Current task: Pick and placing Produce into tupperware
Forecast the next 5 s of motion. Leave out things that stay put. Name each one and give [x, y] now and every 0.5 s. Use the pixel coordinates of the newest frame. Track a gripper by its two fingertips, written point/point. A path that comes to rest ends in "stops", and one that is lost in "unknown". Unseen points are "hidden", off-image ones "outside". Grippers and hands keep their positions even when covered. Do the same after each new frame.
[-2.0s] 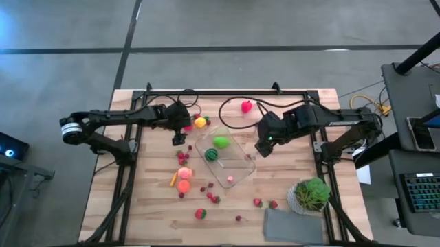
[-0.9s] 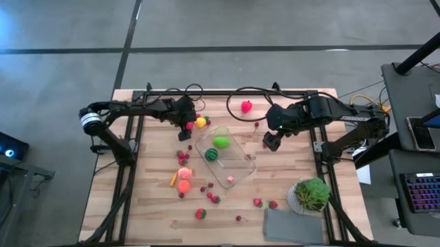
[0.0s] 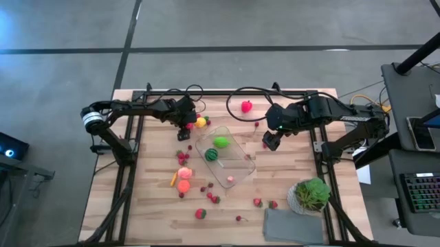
round red toy fruit: [188, 126] [195, 127] [208, 133] [214, 145] [230, 157] [239, 169] [234, 171] stops
robot's left gripper: [188, 121]/[189, 130] [196, 117]/[198, 127] [213, 127]/[214, 138] [214, 140]/[216, 150] [215, 137]/[219, 147] [207, 121]/[210, 131] [194, 110]/[198, 120] [195, 111]/[199, 121] [196, 112]/[200, 122] [196, 112]/[201, 122] [192, 114]/[197, 124]
robot's right gripper: [265, 136]/[276, 123] [264, 135]/[275, 122] [260, 134]/[271, 122] [260, 135]/[272, 124] [260, 134]/[271, 121] [270, 134]/[283, 124] [266, 148]/[277, 140] [262, 143]/[275, 140] [262, 144]/[272, 142] [263, 144]/[271, 143] [258, 142]/[263, 142]

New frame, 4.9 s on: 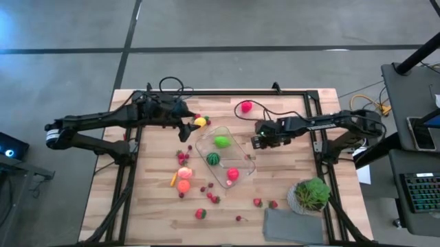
robot's left gripper: [195, 115]/[199, 125] [184, 110]/[190, 119] [184, 116]/[189, 125] [192, 113]/[195, 124] [191, 113]/[194, 124] [194, 109]/[197, 119] [199, 114]/[202, 124] [197, 111]/[200, 121] [197, 116]/[199, 126] [199, 115]/[201, 125] [200, 120]/[202, 130]
robot's right gripper: [261, 145]/[266, 144] [241, 138]/[245, 136] [230, 142]/[239, 134] [251, 119]/[264, 110] [260, 119]/[273, 111] [262, 121]/[275, 112] [265, 122]/[279, 113] stops

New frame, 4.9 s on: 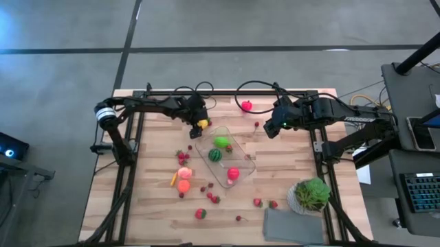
yellow toy pineapple: [203, 123] [203, 123] [204, 122] [205, 118] [210, 138] [212, 144] [211, 146] [218, 156] [223, 165] stops
robot's left gripper: [200, 119]/[202, 129] [200, 120]/[203, 129] [201, 120]/[203, 127] [205, 120]/[206, 128] [210, 140]/[210, 145] [210, 145]/[211, 151] [209, 146]/[210, 152] [210, 142]/[211, 152] [191, 98]/[196, 110] [179, 79]/[191, 88] [223, 84]/[227, 93]
robot's right gripper: [267, 122]/[281, 112] [267, 122]/[281, 112] [267, 122]/[281, 112] [267, 122]/[281, 112] [266, 123]/[280, 114] [265, 145]/[277, 136] [261, 161]/[274, 152] [260, 169]/[275, 162] [269, 147]/[285, 141] [250, 108]/[261, 103] [243, 96]/[253, 91]

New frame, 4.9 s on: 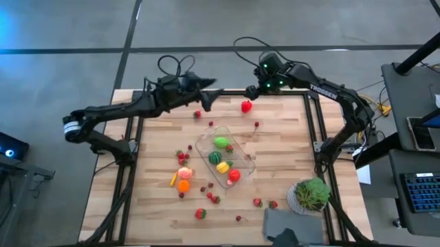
robot's left gripper: [218, 81]/[224, 90] [224, 88]/[227, 90] [227, 90]/[228, 88] [229, 97]/[231, 101] [227, 129]/[225, 137] [221, 139]/[219, 148] [222, 140]/[219, 148] [221, 143]/[217, 151] stops
robot's right gripper: [245, 97]/[255, 93] [248, 108]/[256, 99] [252, 127]/[259, 119] [254, 131]/[261, 123] [271, 168]/[274, 157] [277, 193]/[278, 177] [279, 205]/[280, 190] [273, 209]/[274, 194] [274, 210]/[275, 195] [274, 209]/[275, 196] [274, 205]/[276, 195]

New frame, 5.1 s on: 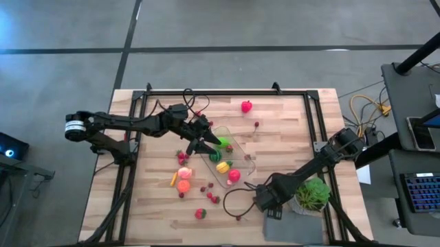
robot's left gripper: [220, 144]/[217, 152] [220, 144]/[217, 152] [220, 144]/[217, 152] [216, 141]/[211, 148] [214, 136]/[210, 143] [214, 134]/[210, 141] [206, 116]/[208, 119] [187, 105]/[195, 110] [192, 109]/[200, 115] stops
robot's right gripper: [274, 205]/[276, 195] [273, 204]/[274, 198] [265, 184]/[267, 177] [242, 163]/[245, 157] [239, 157]/[245, 147] [256, 134]/[266, 128] [257, 132]/[266, 127] [259, 126]/[268, 121] [260, 123]/[269, 117] stops

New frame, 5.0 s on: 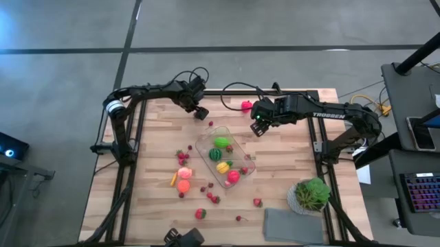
robot's left gripper: [193, 110]/[201, 115] [193, 111]/[201, 116] [196, 111]/[200, 114] [195, 112]/[199, 114] [209, 119]/[211, 121] [214, 136]/[215, 141] [213, 132]/[217, 139] [202, 114]/[209, 121] [192, 109]/[199, 116] [190, 105]/[198, 112] [190, 105]/[198, 112]
robot's right gripper: [262, 122]/[270, 116] [262, 122]/[271, 116] [262, 122]/[271, 116] [262, 122]/[271, 116] [263, 123]/[271, 116] [264, 123]/[273, 116] [268, 124]/[278, 117] [252, 110]/[262, 107] [247, 106]/[257, 101] [244, 109]/[256, 106] [239, 107]/[251, 104]

